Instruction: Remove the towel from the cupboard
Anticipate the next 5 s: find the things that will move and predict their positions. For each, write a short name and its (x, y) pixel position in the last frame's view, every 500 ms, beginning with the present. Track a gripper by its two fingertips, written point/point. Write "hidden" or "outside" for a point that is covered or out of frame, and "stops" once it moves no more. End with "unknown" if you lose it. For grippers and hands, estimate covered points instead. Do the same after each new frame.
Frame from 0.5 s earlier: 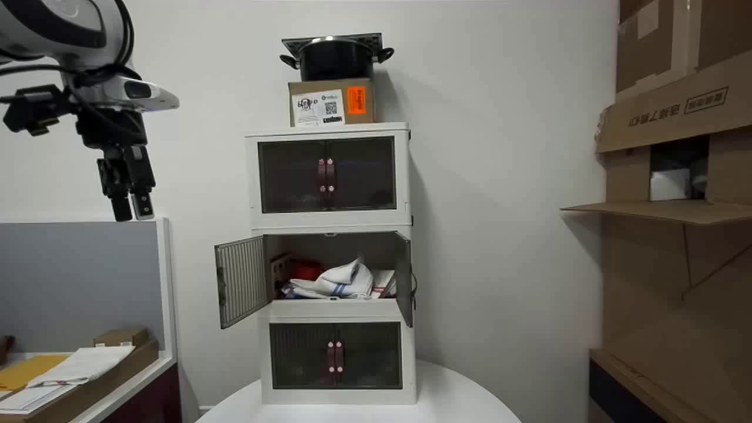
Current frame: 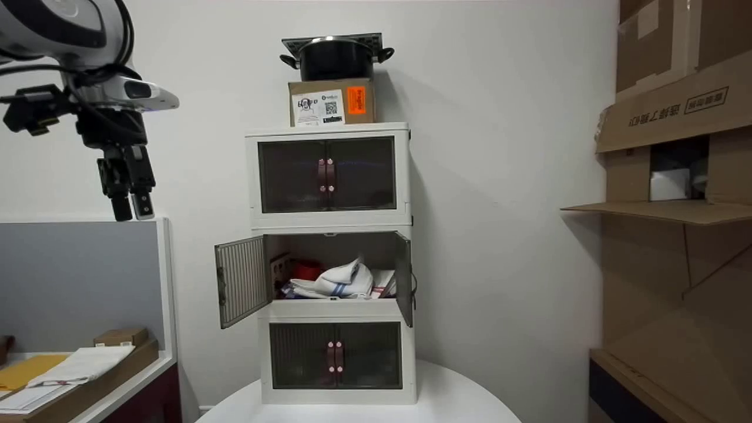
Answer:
gripper: (149, 219)/(129, 222) (166, 215)/(146, 217) (252, 212)/(223, 211) (291, 232)/(264, 222) (296, 253)/(273, 238) (298, 252)/(276, 238) (326, 246)/(303, 232) (336, 250)/(314, 234) (353, 275)/(332, 256) (351, 278)/(332, 259) (350, 284)/(334, 263)

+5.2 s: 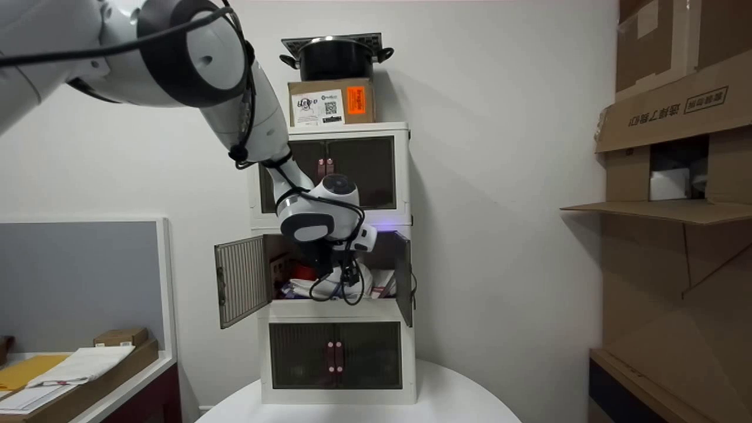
white towel with blue stripes: (344, 280) (344, 280) (344, 280) (345, 279) (349, 279) (350, 286) (342, 303) (330, 331) (314, 383) (315, 411) hidden
gripper: (351, 285)/(336, 264) (352, 285)/(339, 263) (348, 284)/(337, 266) (344, 279)/(341, 273) (347, 272)/(344, 269) (347, 278)/(343, 275) (341, 292)/(337, 290) (327, 310)/(323, 307) (315, 369)/(311, 365) (315, 405)/(307, 396) (341, 379)/(318, 357)

